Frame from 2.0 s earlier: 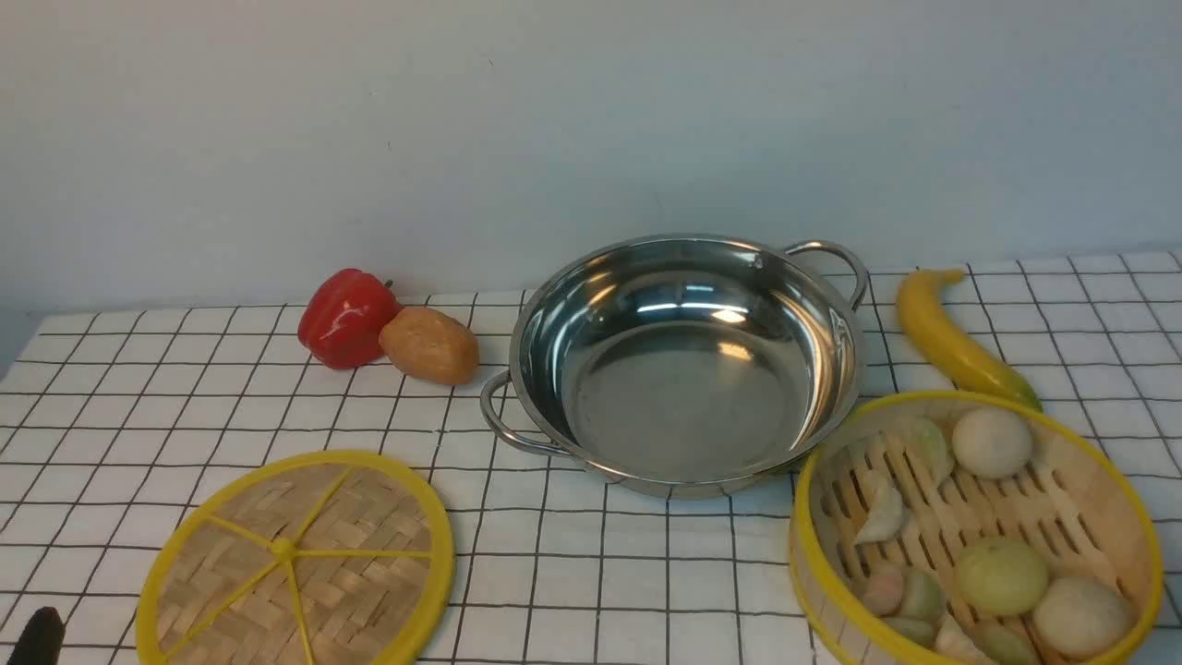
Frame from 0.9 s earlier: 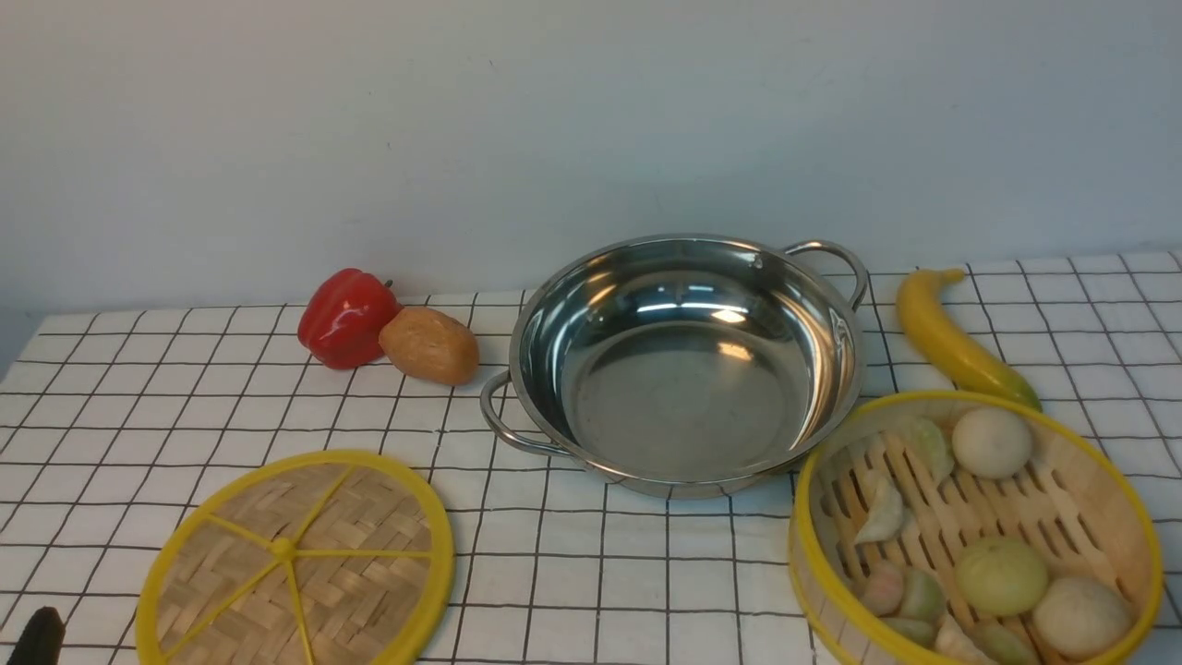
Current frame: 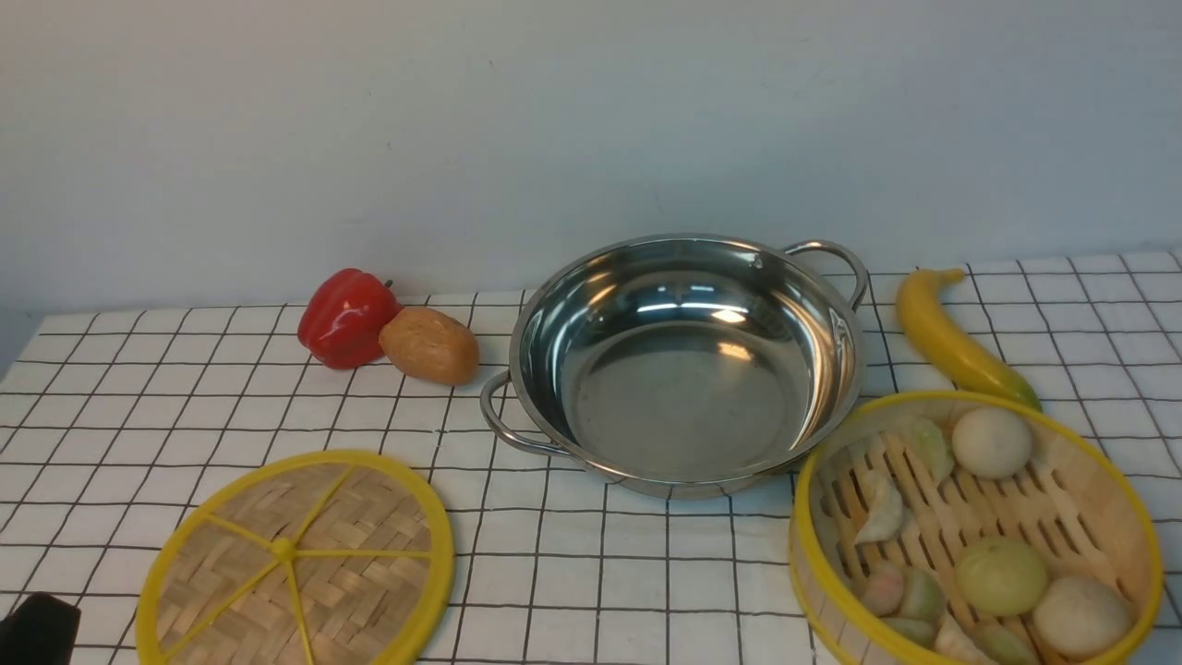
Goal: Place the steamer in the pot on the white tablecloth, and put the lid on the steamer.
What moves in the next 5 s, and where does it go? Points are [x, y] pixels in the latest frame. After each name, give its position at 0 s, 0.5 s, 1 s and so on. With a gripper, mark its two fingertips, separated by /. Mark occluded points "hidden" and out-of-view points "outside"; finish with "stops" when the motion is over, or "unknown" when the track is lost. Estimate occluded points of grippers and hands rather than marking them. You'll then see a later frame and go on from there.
bamboo steamer with dumplings: [975, 543] [975, 543] [975, 543] [975, 543] [975, 543] [975, 543] [981, 551] [1031, 533] [1035, 431] [873, 280] [729, 304]
robot's left gripper: [30, 631]/[58, 611] outside [66, 421]/[118, 412] [177, 544]/[220, 544] stops
robot's right gripper: outside outside outside [1179, 573]/outside [1138, 572]/outside [1150, 522]/outside [1130, 572]/[1160, 576] outside outside [982, 231]/[993, 232] [825, 252]/[834, 251]

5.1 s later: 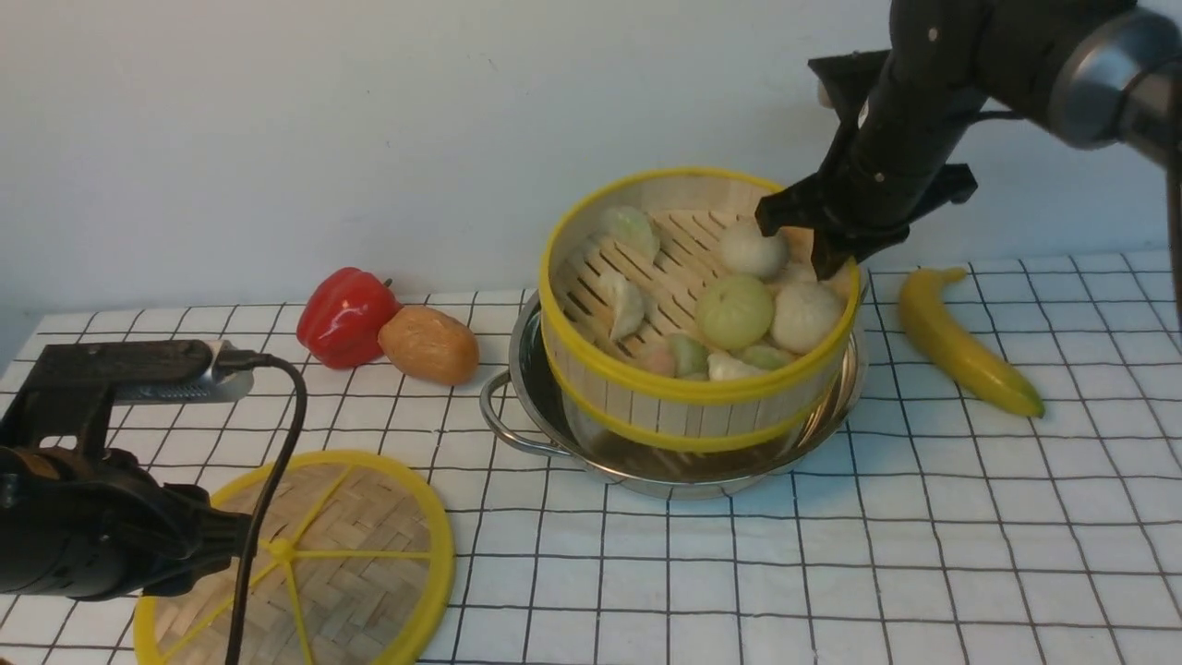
bamboo steamer with dumplings: [700, 308] [692, 335] [685, 361] stops
robot's left gripper: [184, 549]/[228, 549] [191, 547]/[234, 547] [191, 547]/[234, 546] [191, 547]/[234, 546] [192, 549]/[235, 548] [228, 526]/[267, 524] [250, 539]/[288, 537] [282, 532]/[317, 530] [285, 540]/[319, 540] [247, 543]/[284, 544] [250, 534]/[286, 535]
robot's right gripper: [823, 265]/[832, 264] [810, 311]/[819, 310] [794, 330]/[802, 329] [791, 341]/[805, 339] [758, 237]/[803, 234] outside outside outside outside stops

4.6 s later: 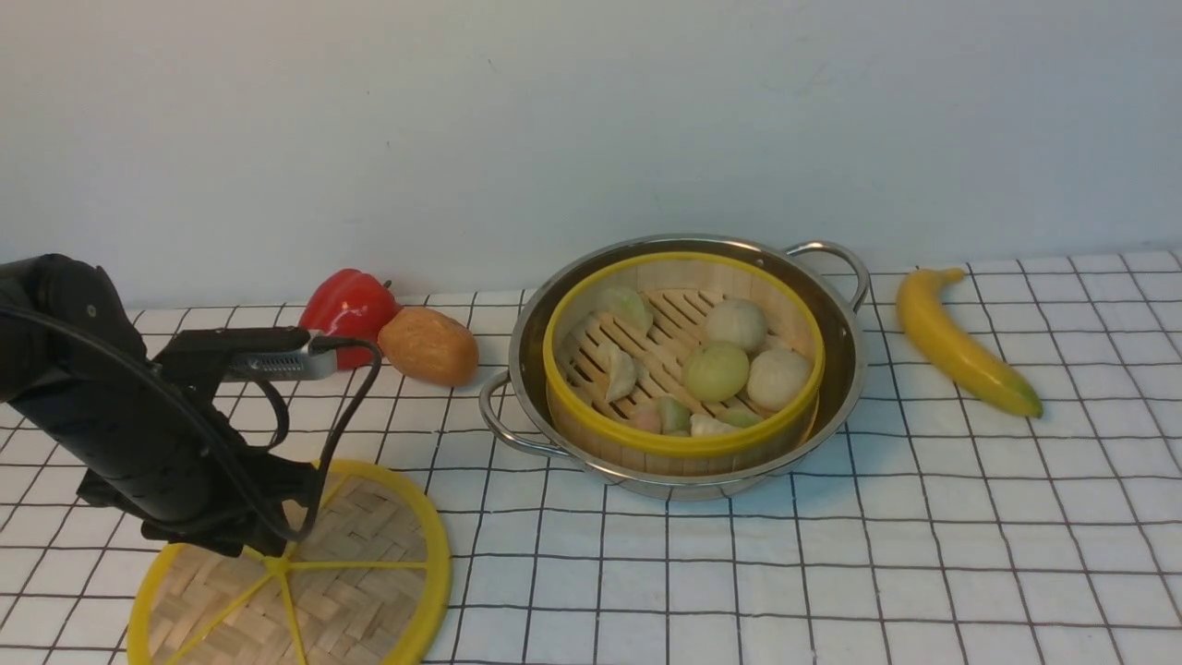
yellow-rimmed woven lid: [288, 578] [288, 578] [288, 578] [236, 552] [431, 378] [658, 281] [680, 292] [667, 305] [660, 316] [675, 326] [682, 335]
robot's left gripper: [248, 542]/[285, 543] [250, 534]/[286, 535] [265, 563]/[301, 563] [245, 569]/[265, 570] [379, 295]/[398, 301] [655, 234]/[672, 243] [668, 257]/[685, 265] [656, 206]/[675, 215] [645, 281]/[663, 290] [664, 292]/[681, 301] [677, 286]/[693, 296]

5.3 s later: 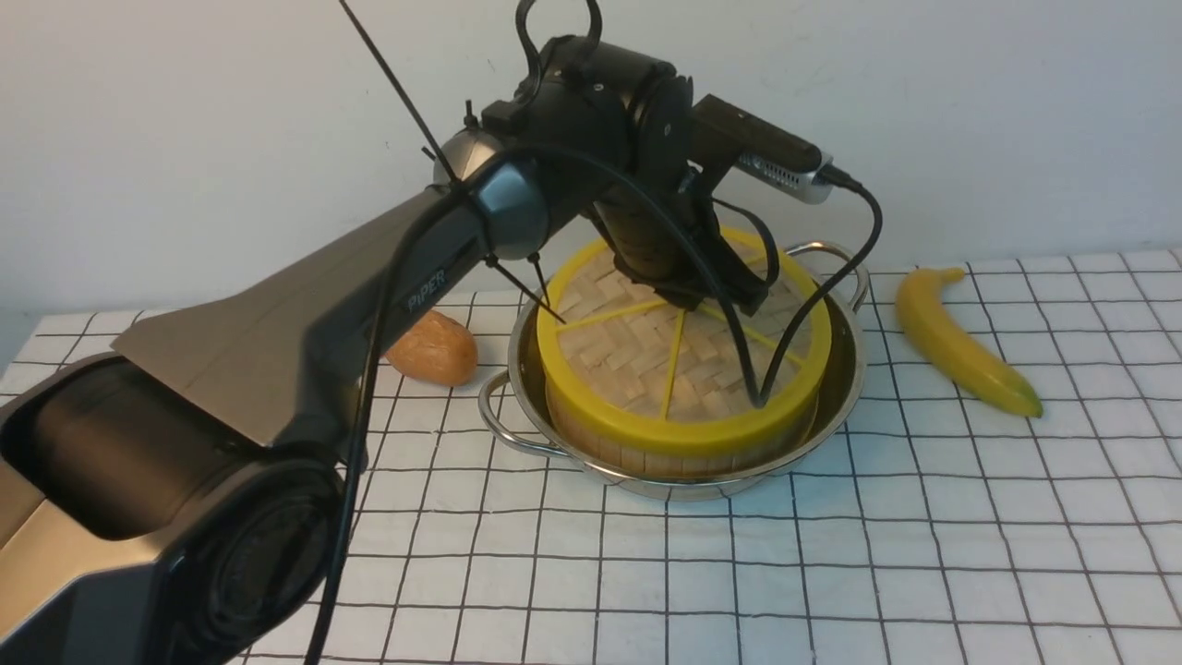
robot's left gripper: [681, 288]/[697, 297] [679, 283]/[694, 293] [678, 302]/[692, 312] [678, 294]/[693, 304] [680, 290]/[695, 300] [680, 290]/[695, 300] [681, 284]/[696, 295] [684, 287]/[699, 297] [683, 293]/[697, 303] [636, 250]/[692, 295] [589, 123]/[594, 126]

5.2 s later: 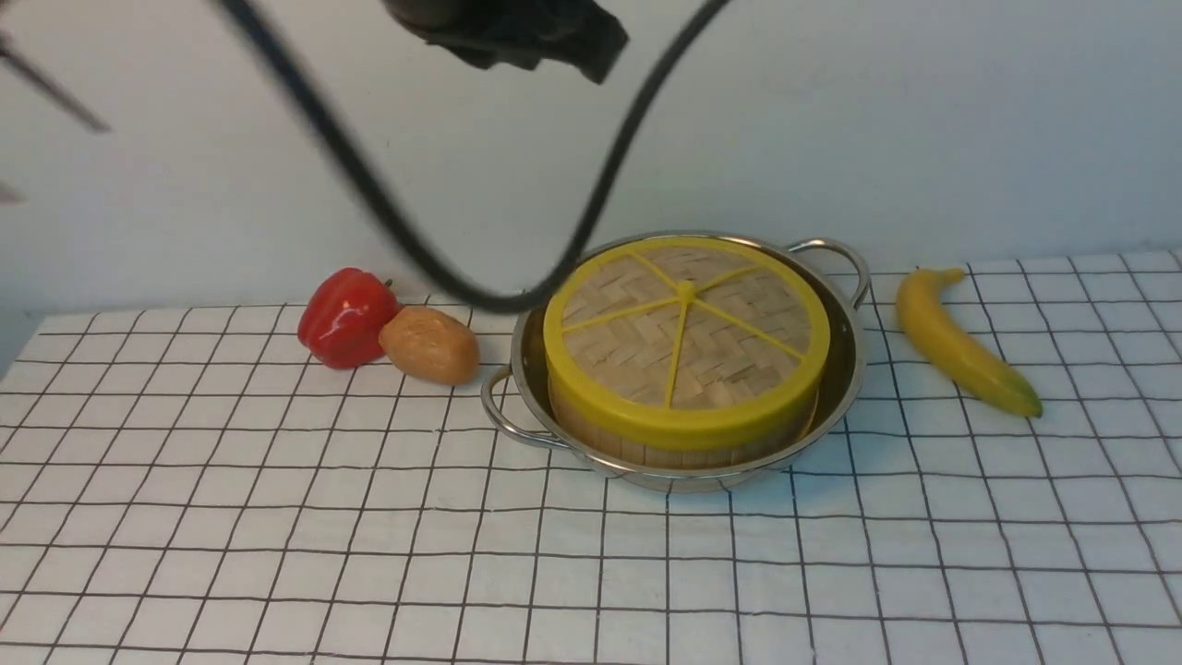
robot's left gripper: [524, 43]/[524, 43] [158, 415]/[158, 415] outside [2, 643]/[6, 645] outside outside outside outside [28, 643]/[63, 645] [11, 639]/[50, 639] [8, 639]/[53, 639]

